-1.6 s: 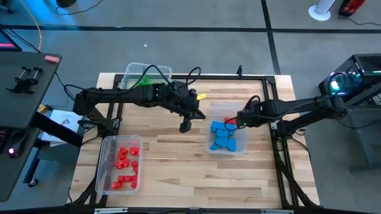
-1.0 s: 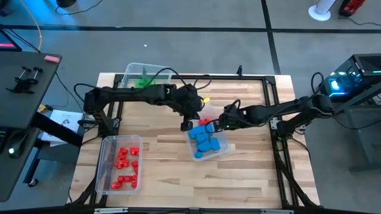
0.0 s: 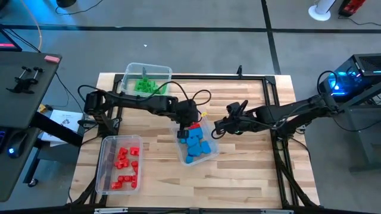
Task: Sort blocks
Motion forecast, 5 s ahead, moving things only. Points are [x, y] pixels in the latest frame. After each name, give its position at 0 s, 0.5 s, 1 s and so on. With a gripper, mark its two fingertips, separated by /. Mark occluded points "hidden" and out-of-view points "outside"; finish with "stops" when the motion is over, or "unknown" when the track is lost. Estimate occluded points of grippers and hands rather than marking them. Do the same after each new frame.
clear bin with blue blocks: [193, 138] [192, 138] [190, 139] [188, 139] [184, 140] [181, 140] [182, 139] [182, 139] [181, 135] stops
red block: [195, 125] [193, 126] [190, 126] [188, 127] [183, 127] stops
robot's left gripper: [193, 124]/[193, 124] [196, 125]/[195, 133] [200, 123]/[197, 132] [194, 116]/[192, 121] [193, 130]/[191, 131] [192, 127]/[192, 127] [179, 121]/[179, 121] [182, 121]/[182, 121] [184, 126]/[184, 126] [183, 121]/[183, 121] [177, 120]/[177, 120]
robot's right gripper: [219, 121]/[219, 121] [220, 121]/[220, 121] [220, 121]/[220, 121] [211, 126]/[211, 126] [210, 125]/[210, 125] [210, 125]/[210, 125] [211, 125]/[211, 125] [214, 125]/[214, 125] [214, 122]/[214, 122] stops

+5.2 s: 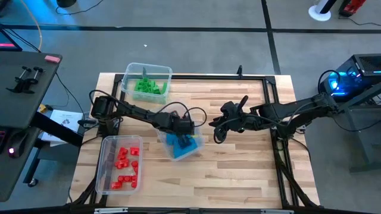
clear bin with blue blocks: [179, 135] [181, 137] [181, 134] [183, 131] [185, 132] [185, 132] [185, 126] [183, 129] [181, 128] [180, 123] [180, 124]
red block: [182, 129] [184, 130] [184, 129] [185, 127] [187, 128] [188, 128] [187, 123] [187, 125] [186, 124] stops
robot's left gripper: [181, 130]/[181, 130] [189, 131]/[189, 131] [185, 126]/[186, 129] [185, 126]/[187, 131] [190, 134]/[190, 138] [194, 128]/[193, 134] [194, 120]/[194, 127] [192, 127]/[191, 133] [191, 122]/[189, 129] [187, 113]/[186, 120] [185, 119]/[186, 125]
robot's right gripper: [213, 120]/[213, 120] [213, 120]/[213, 120] [213, 120]/[213, 120] [213, 120]/[213, 120] [212, 124]/[212, 124] [212, 124]/[212, 124] [210, 124]/[210, 124] [208, 124]/[208, 124] [206, 129]/[206, 129] [201, 132]/[201, 132] [201, 133]/[201, 133]

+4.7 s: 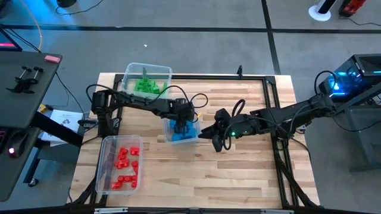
clear bin with blue blocks: [180, 121] [180, 125] [179, 130] [179, 134] [182, 134] [182, 132] [183, 129] [185, 128] [187, 126] [185, 125] [181, 124]
red block: [185, 118] [187, 123] [188, 129] [190, 135] [192, 134] [192, 131] [194, 130] [195, 129] [197, 128] [195, 123] [176, 123]
robot's left gripper: [184, 115]/[184, 122] [187, 122]/[188, 128] [187, 134]/[187, 140] [190, 135]/[189, 140] [192, 136]/[192, 136] [191, 128]/[191, 128] [193, 126]/[191, 130] [194, 124]/[193, 130] [194, 128]/[194, 130] [193, 123]/[193, 125] [173, 110]/[173, 113]

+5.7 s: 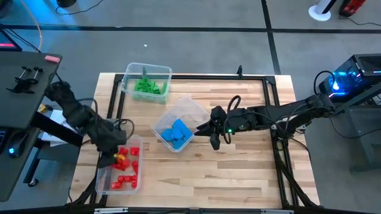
clear bin with blue blocks: [181, 124] [181, 124] [181, 124] [202, 112] [220, 101] [227, 97] [227, 97] [228, 96] [240, 89] [247, 85] [247, 85]
robot's left gripper: [118, 158]/[118, 160] [121, 151]/[122, 159] [139, 116]/[142, 124] [140, 102]/[143, 110] [153, 99]/[157, 107] [165, 101]/[167, 109] [169, 102]/[172, 110] [168, 113]/[168, 121] [169, 112]/[170, 120] [169, 101]/[171, 110] [164, 98]/[166, 104]
robot's right gripper: [197, 129]/[197, 129] [194, 121]/[194, 121] [193, 111]/[193, 111] [210, 101]/[210, 101] [239, 85]/[239, 85] [249, 79]/[249, 79] [200, 119]/[200, 119] [203, 101]/[203, 101] [218, 80]/[218, 80] [218, 68]/[218, 68] [221, 82]/[221, 82]

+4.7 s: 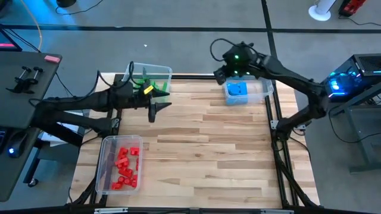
robot's left gripper: [170, 95]/[172, 103] [161, 98]/[162, 104] [158, 106]/[160, 110] [160, 111]/[161, 116] [160, 111]/[161, 116] [160, 111]/[161, 116] [160, 111]/[161, 116] [149, 105]/[148, 110] [145, 104]/[143, 109] [149, 110]/[148, 117] [150, 114]/[150, 122]
robot's right gripper: [217, 70]/[217, 70] [221, 87]/[221, 87] [229, 103]/[229, 103] [245, 114]/[245, 114] [237, 122]/[237, 122] [240, 125]/[240, 125] stops

